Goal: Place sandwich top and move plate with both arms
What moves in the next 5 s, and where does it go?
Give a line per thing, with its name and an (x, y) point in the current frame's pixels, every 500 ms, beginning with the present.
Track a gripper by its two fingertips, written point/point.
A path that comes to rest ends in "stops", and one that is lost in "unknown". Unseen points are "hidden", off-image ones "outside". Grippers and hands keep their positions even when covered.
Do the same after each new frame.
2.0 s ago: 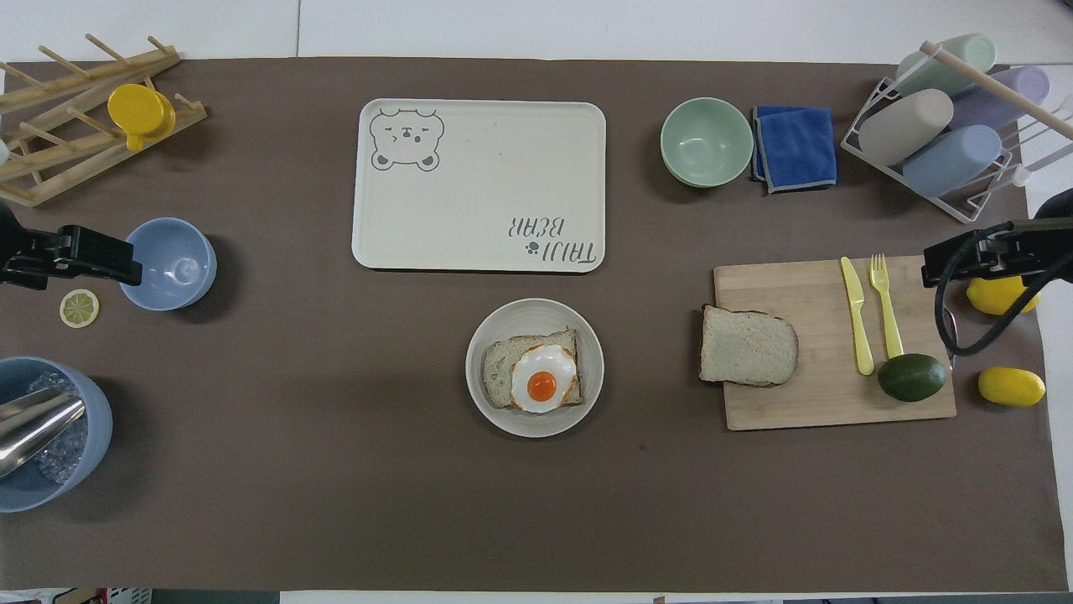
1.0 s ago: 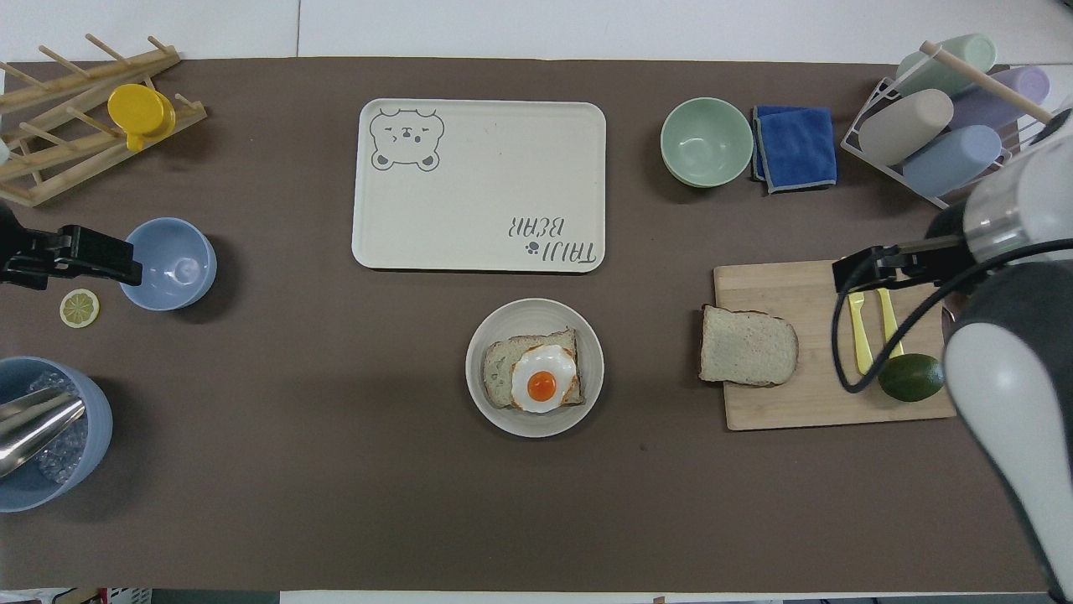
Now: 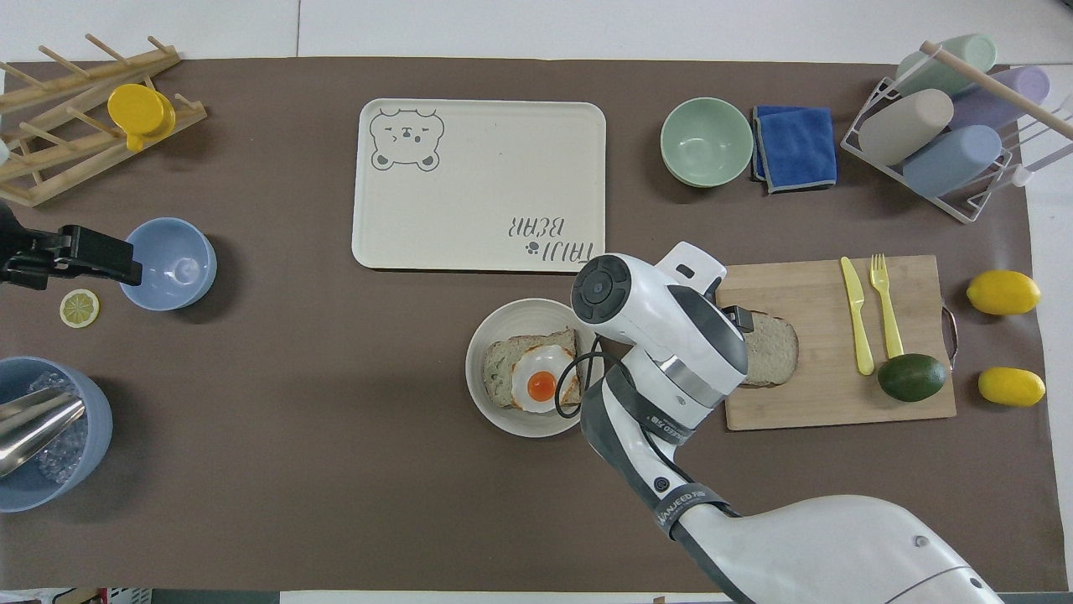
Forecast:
plain bread slice: (748, 347) (754, 349) (714, 342) (595, 361) (549, 375) (540, 373) (535, 366) stops
robot's left gripper: (130, 272)/(40, 278) (130, 272)/(40, 278) (130, 272)/(40, 278) (130, 272)/(40, 278) (130, 272)/(41, 278) (130, 272)/(40, 278) (131, 274)/(42, 279) (217, 313)/(140, 316) (393, 373)/(330, 375) (460, 374)/(405, 382) (474, 379)/(431, 384)
robot's right gripper: (733, 328)/(674, 336) (746, 334)/(702, 343) (703, 326)/(692, 329) (553, 359)/(544, 361) (527, 369)/(518, 372) (514, 365)/(504, 368) (544, 328)/(487, 339) (702, 258)/(623, 261) (905, 289)/(812, 299) (953, 293)/(862, 301) (993, 293)/(900, 295)

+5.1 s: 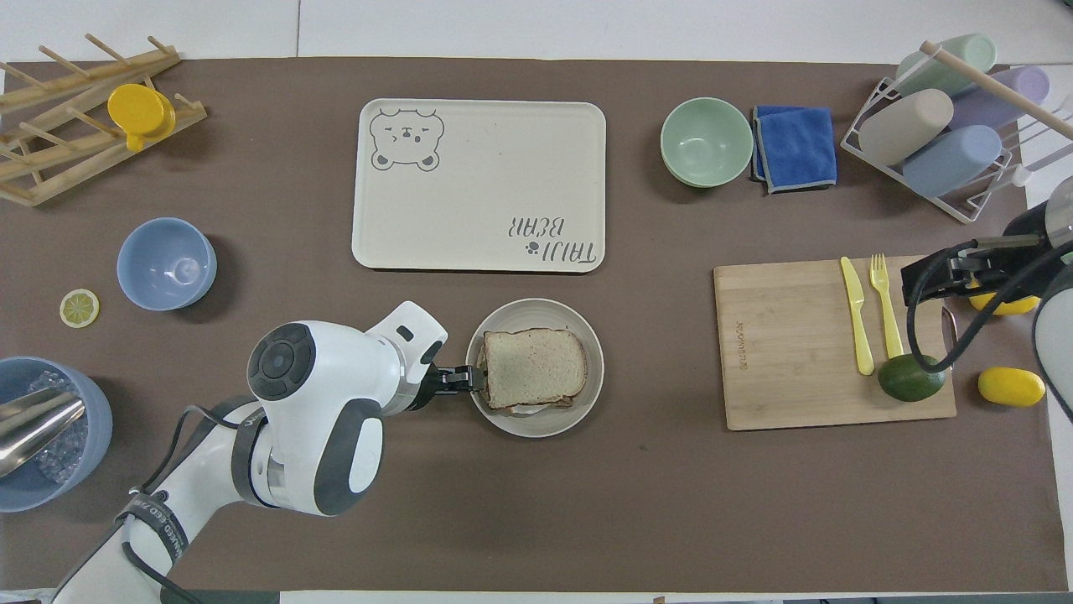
plain bread slice: (535, 366) (534, 367) (532, 364) (516, 323) (459, 197) (459, 166) stops
round white plate: (535, 367) (533, 370) (530, 370) (514, 332) (463, 210) (461, 179) stops
sandwich base bread slice: (530, 369) (528, 372) (523, 372) (507, 334) (456, 211) (455, 179) stops
fried egg: (535, 379) (533, 382) (530, 382) (515, 344) (463, 222) (461, 189) stops
robot's left gripper: (477, 379)/(435, 384) (478, 379)/(455, 383) (471, 381)/(469, 381) (449, 343)/(447, 344) (394, 222)/(392, 223) (398, 186)/(396, 187) (401, 193)/(398, 194) (379, 167)/(341, 183) (201, 176)/(132, 195) (94, 270)/outside (133, 264)/(43, 275)
robot's right gripper: (1002, 292)/(910, 295) (996, 293)/(902, 298) (1034, 292)/(939, 293) (1044, 293)/(949, 292) stops

